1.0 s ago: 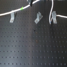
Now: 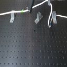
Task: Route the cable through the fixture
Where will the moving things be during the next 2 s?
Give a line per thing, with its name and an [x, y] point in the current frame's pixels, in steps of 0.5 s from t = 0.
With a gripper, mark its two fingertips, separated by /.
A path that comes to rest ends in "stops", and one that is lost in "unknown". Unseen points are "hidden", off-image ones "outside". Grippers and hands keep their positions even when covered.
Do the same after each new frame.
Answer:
white cable with tape marks: [40, 4] [39, 4] [38, 3] [37, 3] [36, 4]
left gripper: [31, 13]/[29, 11] [26, 15]/[25, 13] [25, 17]/[23, 15] [21, 18]/[20, 15] [18, 18]/[16, 15]
right gripper: [49, 6]/[50, 4] [45, 6]/[46, 4] [42, 7]/[43, 5] [38, 7]/[40, 5] [36, 8]/[37, 5]

